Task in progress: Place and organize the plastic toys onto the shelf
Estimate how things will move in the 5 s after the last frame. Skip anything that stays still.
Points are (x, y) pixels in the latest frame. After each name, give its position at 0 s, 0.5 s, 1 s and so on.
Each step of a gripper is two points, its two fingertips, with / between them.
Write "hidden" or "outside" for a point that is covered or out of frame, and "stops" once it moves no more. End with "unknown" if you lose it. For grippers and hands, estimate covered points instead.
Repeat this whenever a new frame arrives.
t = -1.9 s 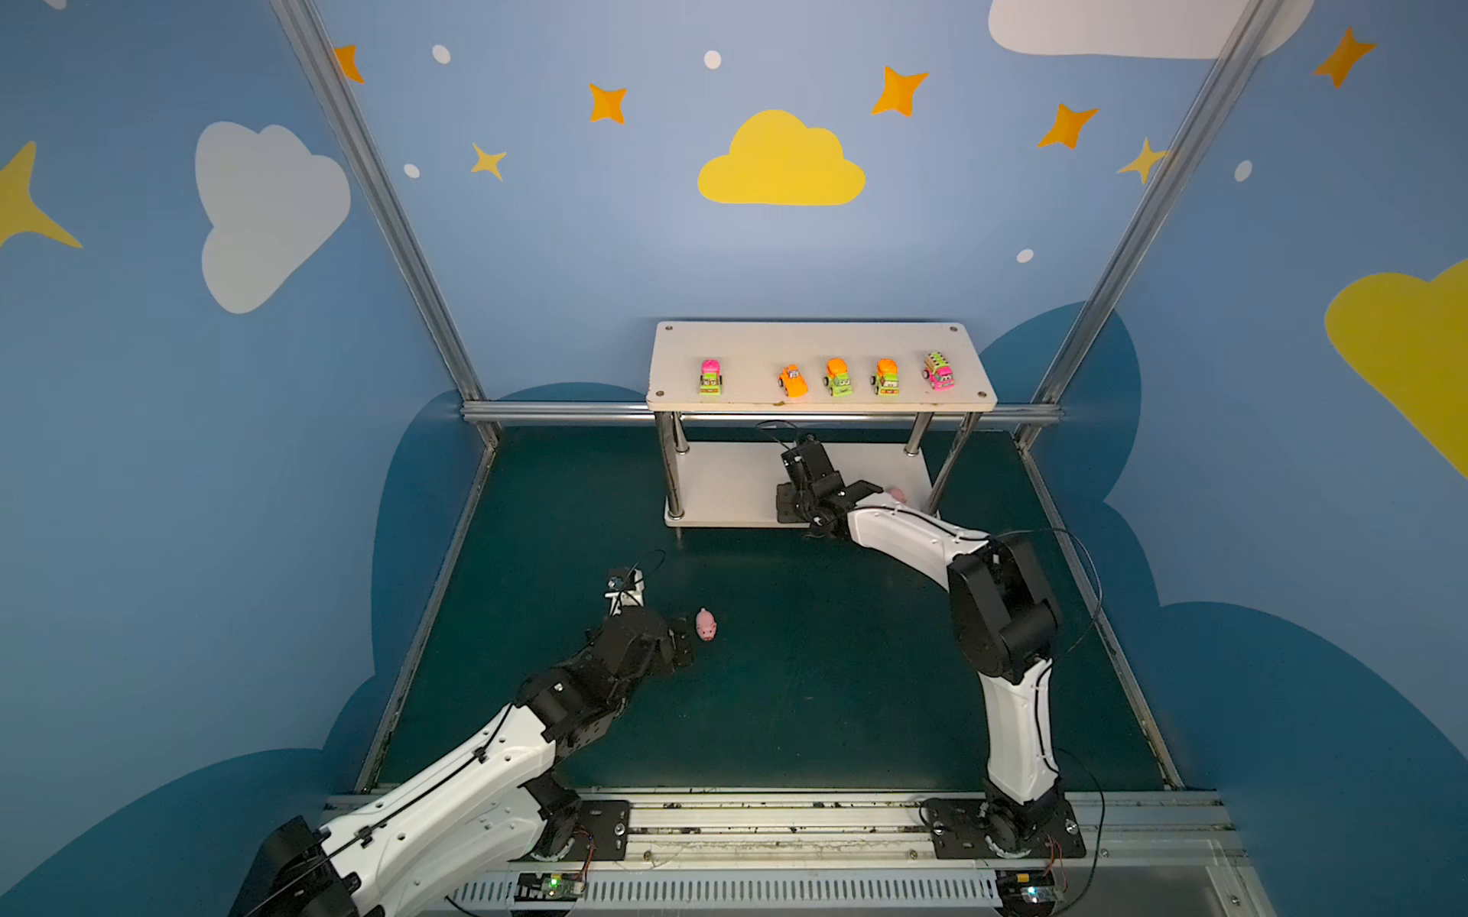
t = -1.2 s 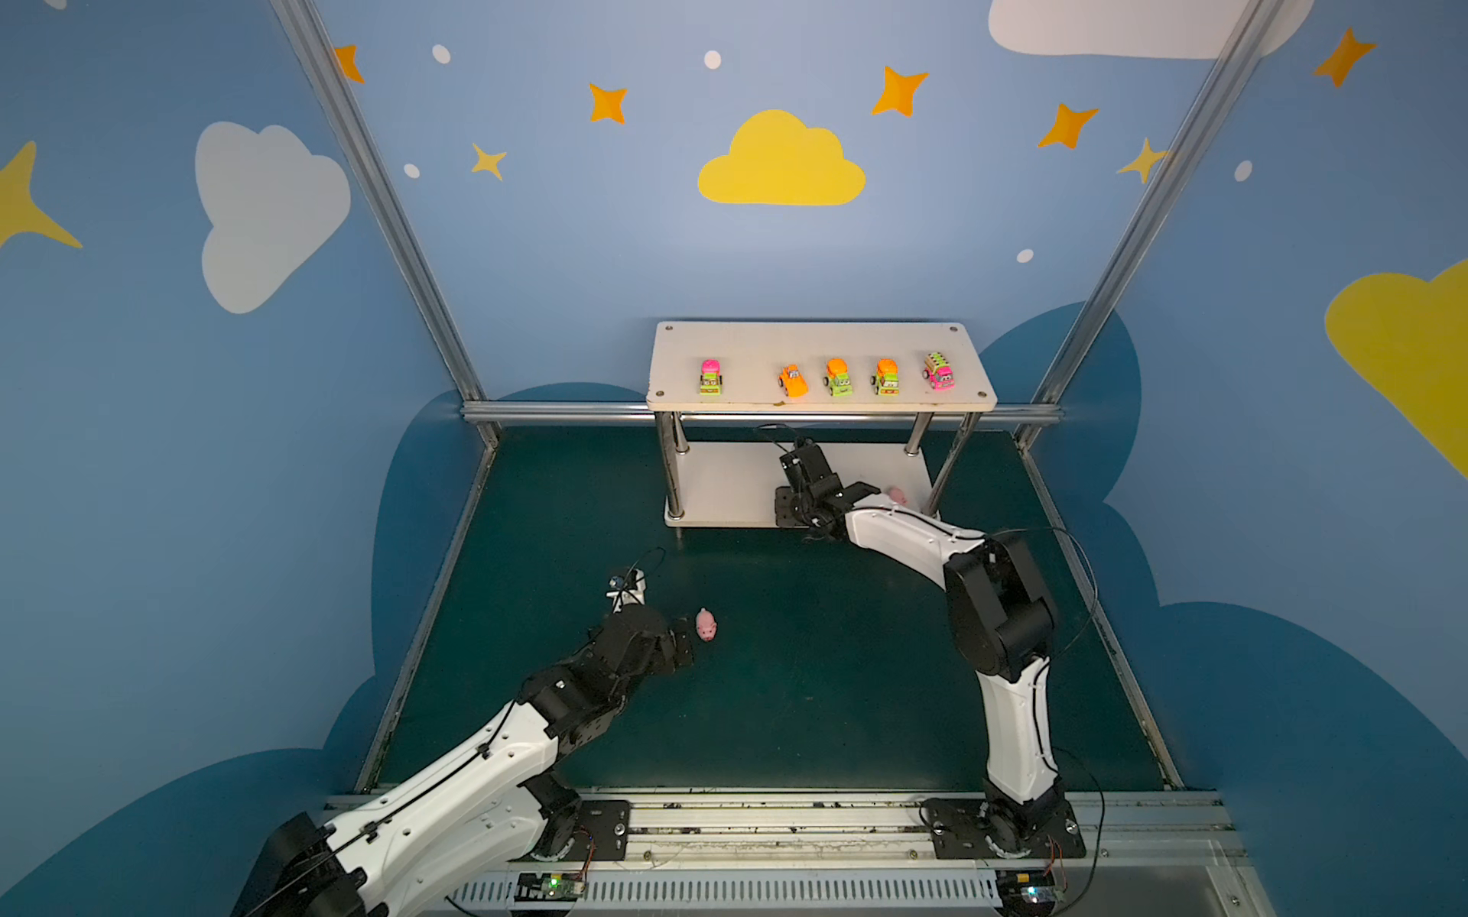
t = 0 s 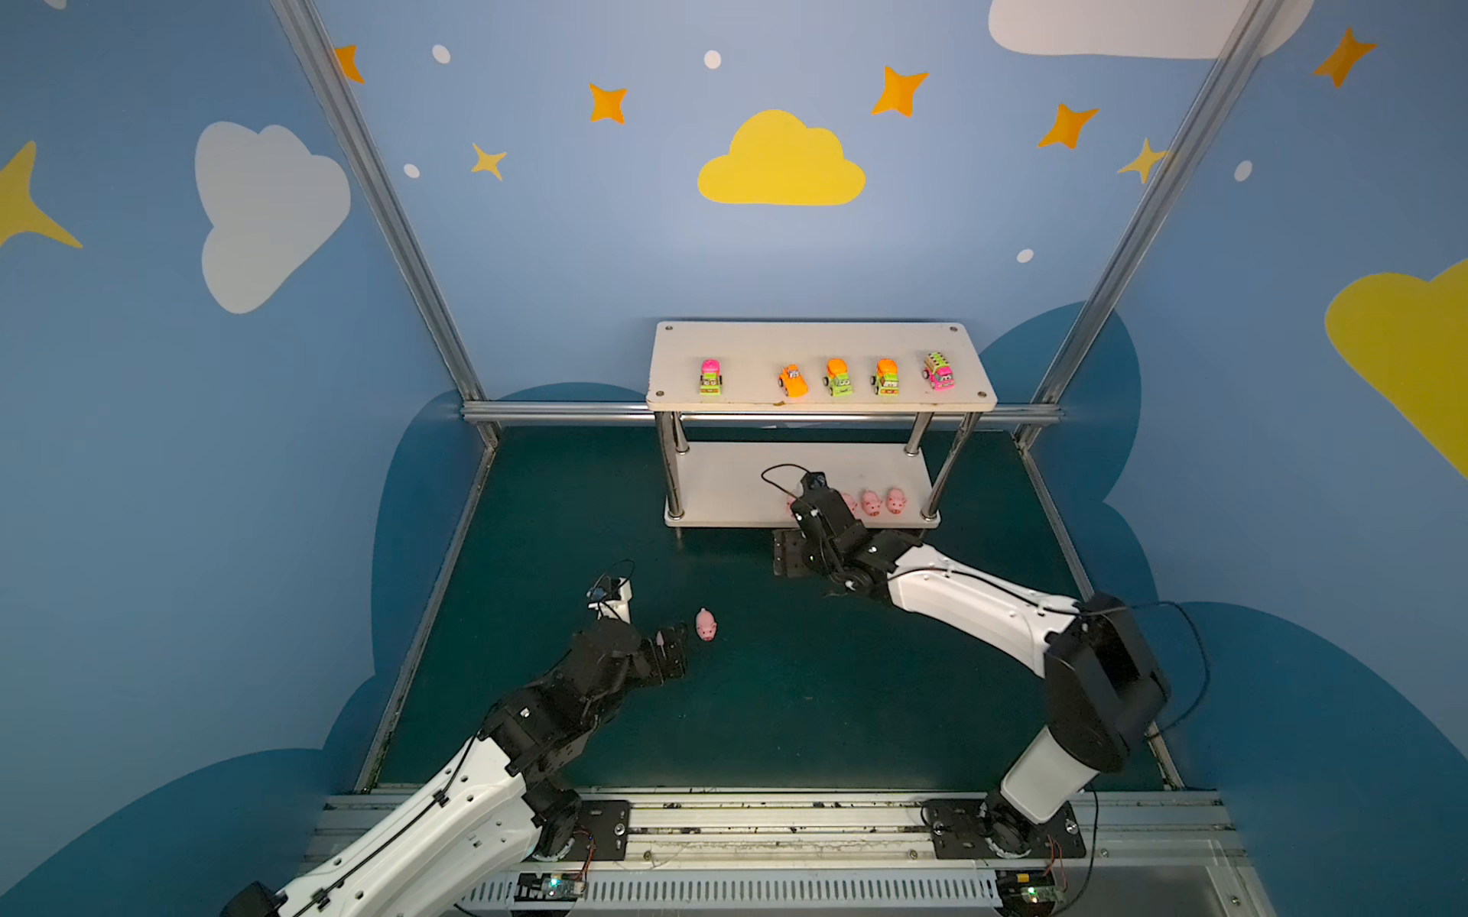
left gripper: (638, 628)/(681, 642) (663, 649)/(702, 663) (679, 651)/(713, 665) (702, 635)/(736, 650) (714, 624)/(748, 640) (707, 619)/(741, 635) (695, 615)/(729, 631) (694, 615)/(721, 630) (696, 618)/(717, 629) (716, 598)/(734, 607) (739, 552)/(757, 559)
right gripper: (782, 539)/(817, 525) (819, 628)/(858, 612) (846, 674)/(885, 660) (856, 674)/(894, 659) (859, 673)/(895, 657) (851, 672)/(887, 656) (843, 670)/(880, 654) (841, 665)/(878, 649) (840, 665)/(877, 649) (841, 663)/(878, 647) (854, 663)/(891, 646)

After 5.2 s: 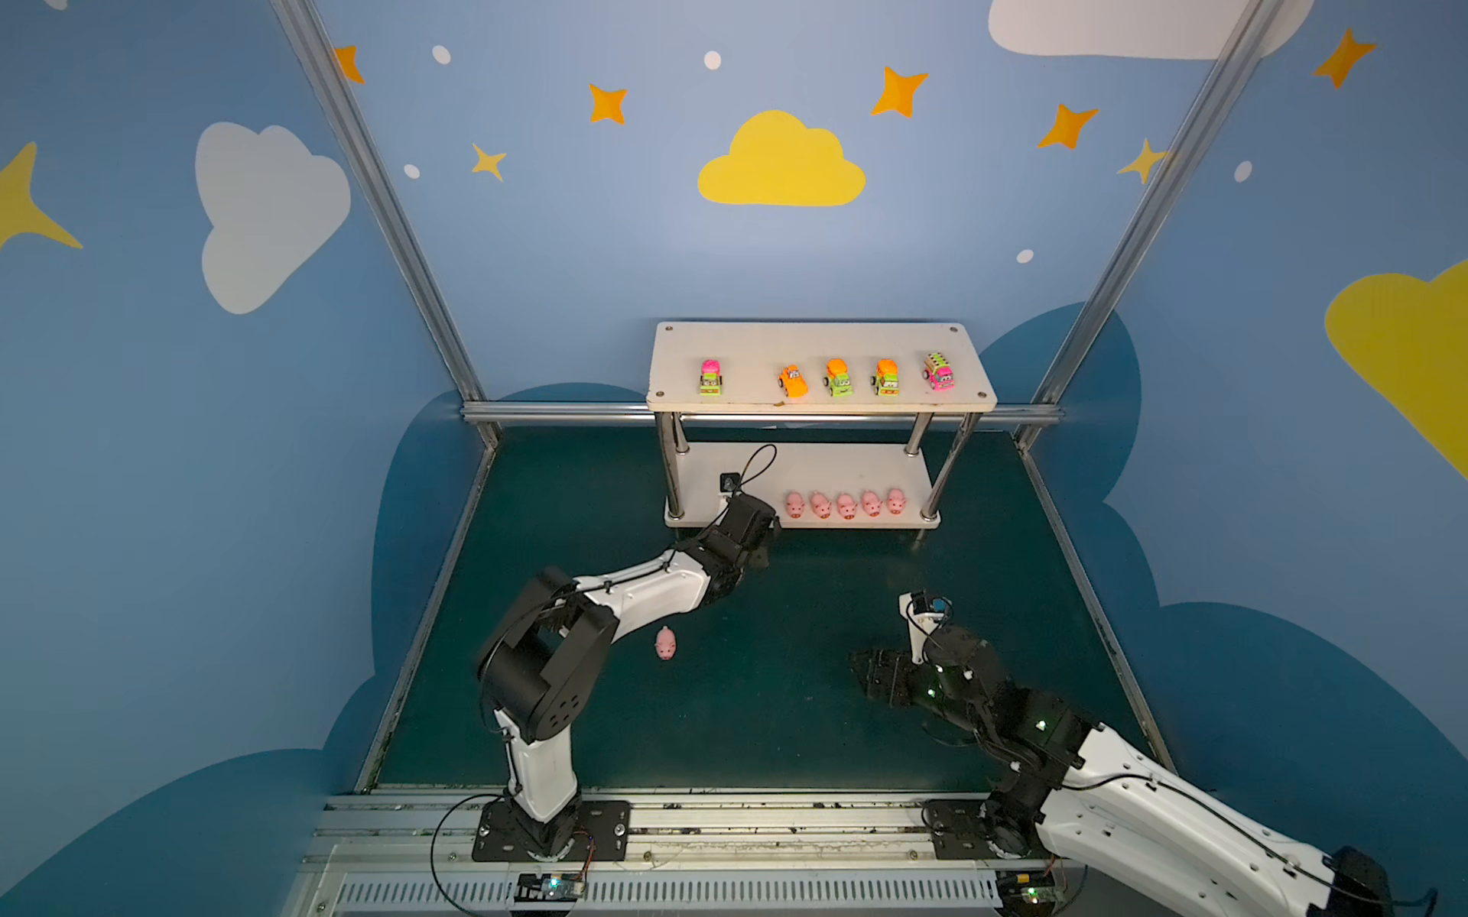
left gripper: (745, 534)/(764, 541) (753, 510)/(770, 517) (757, 503)/(773, 509) (758, 497)/(777, 504) (754, 496)/(781, 504) (751, 515)/(782, 527) (702, 573)/(740, 584) (633, 635)/(679, 647) (646, 652)/(685, 664) (653, 647)/(690, 661) (656, 638)/(690, 654)
right gripper: (860, 663)/(897, 646) (868, 665)/(905, 649) (876, 669)/(912, 653) (881, 672)/(918, 656) (883, 674)/(919, 658) (880, 677)/(917, 661) (854, 685)/(890, 668) (821, 694)/(856, 676) (810, 686)/(845, 668) (814, 681)/(848, 663) (827, 677)/(862, 658)

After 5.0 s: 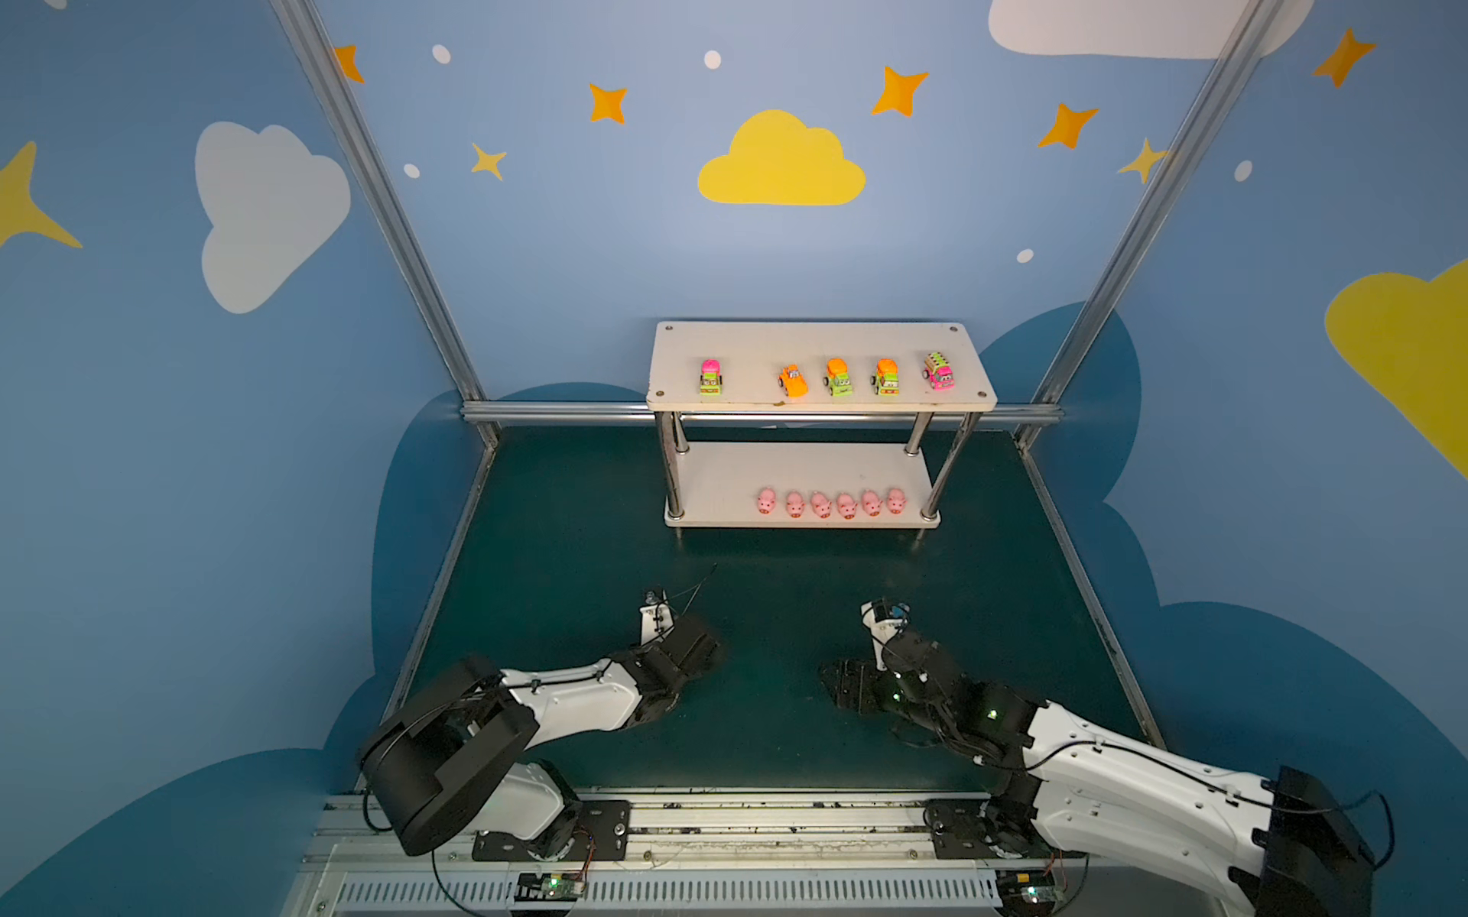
left gripper: (656, 637)/(690, 653) (657, 638)/(685, 651) (658, 639)/(679, 650) (662, 640)/(680, 649) (690, 598)/(708, 607) (715, 545)/(734, 553) (722, 504)/(740, 511) stops
right gripper: (828, 676)/(862, 658) (828, 675)/(862, 658) (828, 674)/(862, 658) (832, 678)/(866, 662) (838, 679)/(872, 663) (847, 679)/(882, 663) (859, 678)/(894, 662) (865, 675)/(900, 659) stops

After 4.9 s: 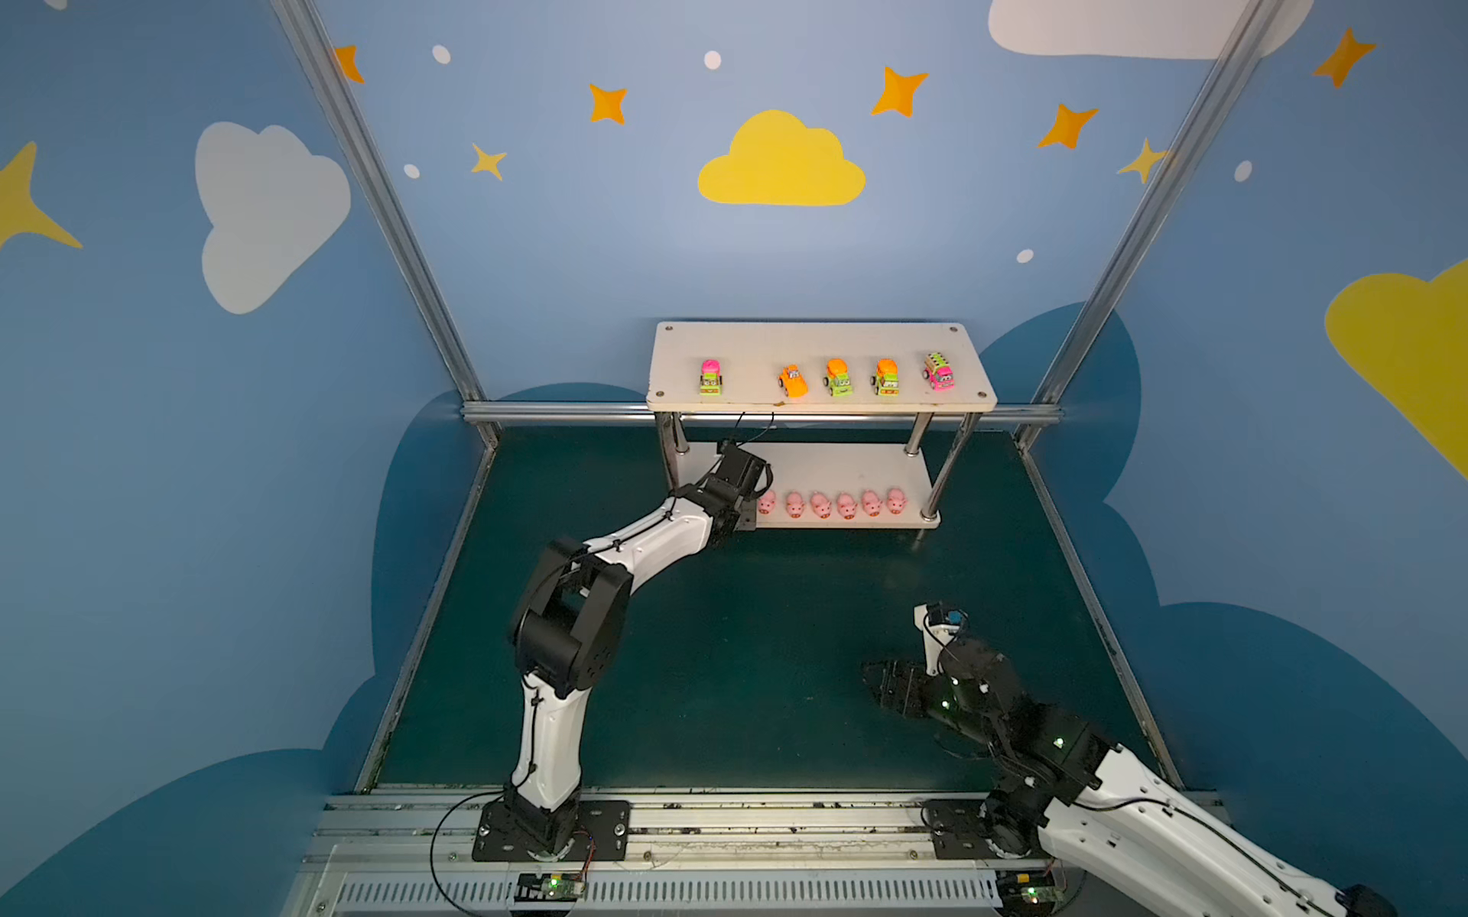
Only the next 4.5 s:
left gripper: (713, 495)/(743, 507) (720, 502)/(750, 514) (723, 523)/(757, 536) (670, 559)/(711, 566) (613, 592)/(660, 591) (557, 610)/(611, 601) (554, 588)/(599, 579) (561, 579)/(601, 570) (564, 566)/(603, 559) (564, 566)/(603, 559)
right gripper: (869, 676)/(906, 660) (878, 681)/(915, 665) (885, 688)/(922, 672) (895, 662)/(934, 651) (904, 631)/(945, 624) (915, 596)/(961, 592) (943, 567)/(984, 571) (935, 569)/(974, 574) stops

